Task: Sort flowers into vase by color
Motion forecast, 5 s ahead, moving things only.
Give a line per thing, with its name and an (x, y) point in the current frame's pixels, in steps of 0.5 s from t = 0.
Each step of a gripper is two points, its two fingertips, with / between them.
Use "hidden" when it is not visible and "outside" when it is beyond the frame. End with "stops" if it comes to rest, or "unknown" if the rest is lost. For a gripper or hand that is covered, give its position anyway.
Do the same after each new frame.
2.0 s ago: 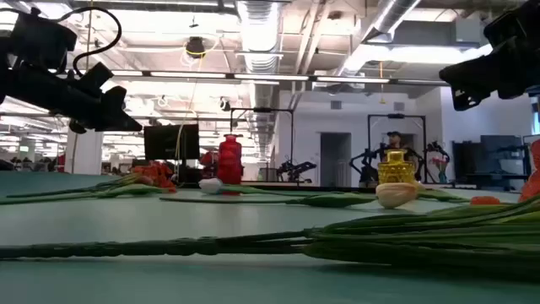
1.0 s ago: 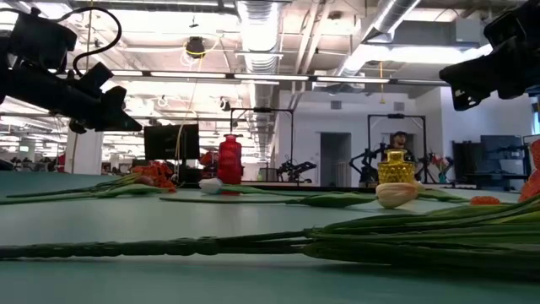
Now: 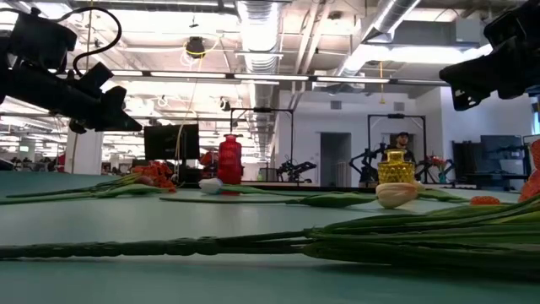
small cream tulip: (444, 196) (444, 196) (444, 196) (444, 196) (444, 196) (444, 196) (444, 196) (444, 196) (441, 154) (430, 109) (389, 67)
robot's left gripper: (141, 129)/(141, 129) (146, 112)/(146, 112) (151, 65)/(151, 65) (168, 83)/(171, 82) (174, 83)/(176, 82) (174, 92)/(176, 91) (174, 90)/(176, 89) stops
robot's right gripper: (444, 73)/(440, 76) (441, 19)/(437, 24) (415, 60)/(416, 63) (422, 118)/(426, 121) (461, 173)/(476, 171) (457, 193)/(470, 188) (462, 206)/(473, 199) (472, 203)/(472, 203) (464, 165)/(464, 165) (417, 103)/(418, 104) (388, 67)/(388, 67)

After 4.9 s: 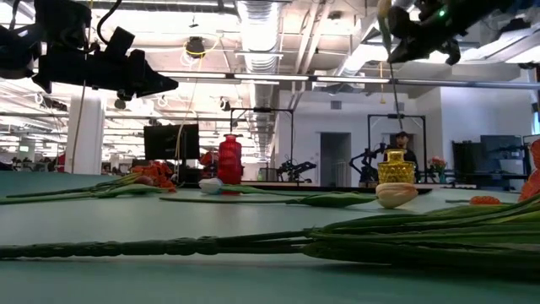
small cream tulip: (391, 63) (382, 81) (381, 86) (384, 101) (380, 114) (377, 123) stops
robot's left gripper: (176, 86)/(178, 85) (176, 87)/(178, 86) (175, 90)/(177, 89) (175, 90)/(177, 89) (175, 90)/(177, 89) (176, 90)/(178, 89) (179, 80)/(180, 78) (180, 51)/(177, 49) (199, 65)/(193, 64) (247, 123)/(238, 124) (279, 180)/(274, 184)
robot's right gripper: (388, 62)/(388, 62) (379, 79)/(380, 79) (379, 85)/(379, 85) (382, 103)/(383, 103) (379, 108)/(383, 109) (382, 116)/(392, 121) (380, 105)/(384, 117) (368, 97)/(370, 108) (385, 106)/(388, 119) (397, 103)/(399, 113) (400, 95)/(401, 104)

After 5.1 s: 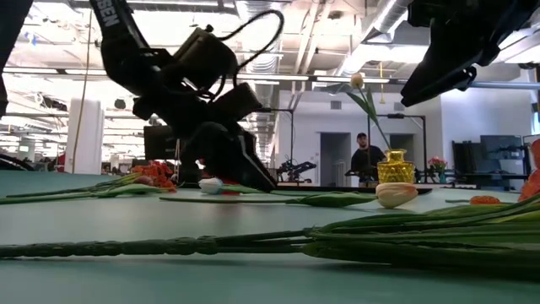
large peach tulip: (309, 199) (309, 199) (313, 200) (332, 138) (324, 71) (302, 36) (294, 22) (296, 23) (319, 26) (357, 30) (402, 51)
robot's left gripper: (276, 186)/(272, 190) (260, 203)/(254, 207) (261, 202)/(261, 202) (295, 143)/(295, 143) (302, 49)/(302, 49) (290, 21)/(290, 21) (292, 25)/(292, 25) (293, 27)/(293, 27) (297, 38)/(294, 34) (294, 87)/(288, 76) (291, 124)/(291, 123)
robot's right gripper: (401, 97)/(402, 105) (397, 95)/(399, 103) (414, 74)/(413, 88) (442, 71)/(430, 91) (395, 80)/(395, 89) (308, 36)/(312, 44) (293, 14)/(298, 26) (293, 18)/(296, 24) (295, 23)/(295, 23) (354, 39)/(355, 40) (396, 56)/(397, 57)

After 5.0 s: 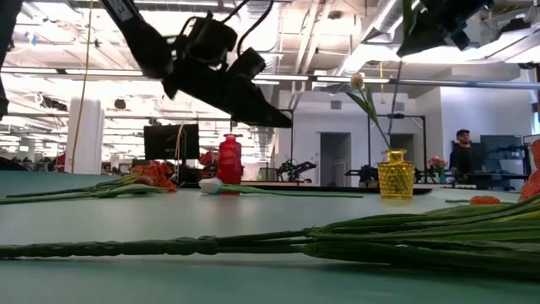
large peach tulip: (402, 51) (408, 65) (394, 77) (390, 91) (374, 114) stops
robot's left gripper: (291, 124)/(291, 123) (280, 121)/(282, 122) (279, 123)/(281, 124) (276, 128)/(278, 129) (272, 135)/(273, 136) (268, 137)/(268, 139) (266, 142)/(264, 143) (218, 127)/(216, 131) (199, 108)/(197, 113) (204, 118)/(200, 121) (205, 118)/(202, 121)
robot's right gripper: (396, 56)/(397, 57) (402, 69)/(403, 70) (389, 82)/(390, 83) (388, 93)/(390, 93) (398, 111)/(405, 112) (397, 109)/(409, 117) (424, 96)/(431, 107) (467, 92)/(447, 101) (424, 154)/(396, 145) (277, 157)/(278, 154) (265, 173)/(269, 171)

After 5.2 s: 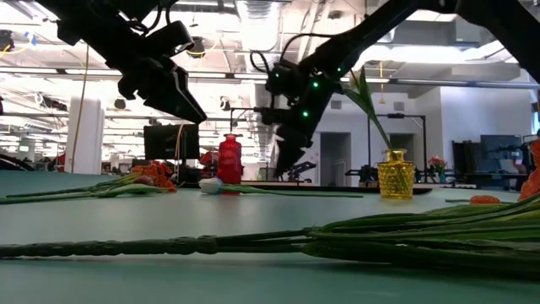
pale blue tulip: (272, 191) (272, 191) (275, 191) (276, 172) (278, 157) (304, 192) (310, 198) (310, 198) (310, 199) (297, 139) (342, 54)
robot's left gripper: (206, 118)/(202, 120) (206, 117)/(202, 120) (205, 119)/(201, 122) (203, 120)/(199, 123) (202, 117)/(197, 120) (216, 98)/(210, 98) (213, 77)/(210, 75) (204, 76)/(198, 74) (203, 79)/(197, 75) (201, 86)/(195, 81) (201, 86)/(195, 81)
robot's right gripper: (275, 177)/(278, 176) (307, 189)/(309, 188) (321, 199)/(321, 198) (323, 180)/(323, 180) (345, 141)/(345, 141) (384, 178)/(381, 180) (338, 165)/(334, 170) (306, 206)/(308, 203) (320, 224)/(322, 221) (310, 172)/(310, 172) (342, 37)/(342, 37)

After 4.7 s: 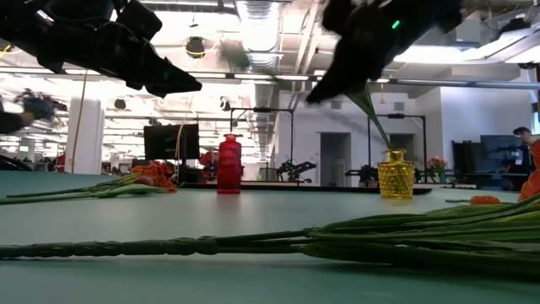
pale blue tulip: (285, 87) (391, 25) (401, 57) (394, 75) (392, 95) (394, 117) (397, 135) (397, 132) stops
robot's left gripper: (201, 86)/(195, 81) (202, 84)/(196, 79) (203, 78)/(198, 73) (202, 83)/(196, 78) (202, 82)/(196, 78) (202, 83)/(196, 78) (196, 97)/(189, 91) (120, 115)/(120, 102) (3, 165)/(10, 161) outside outside
robot's right gripper: (306, 101)/(306, 101) (384, 17)/(384, 17) (396, 51)/(396, 51) (388, 72)/(388, 72) (383, 77)/(388, 77) (376, 102)/(389, 101) (378, 85)/(387, 88) (361, 66)/(360, 75) (338, 92)/(332, 93) (337, 91)/(331, 93) (340, 95)/(335, 98)

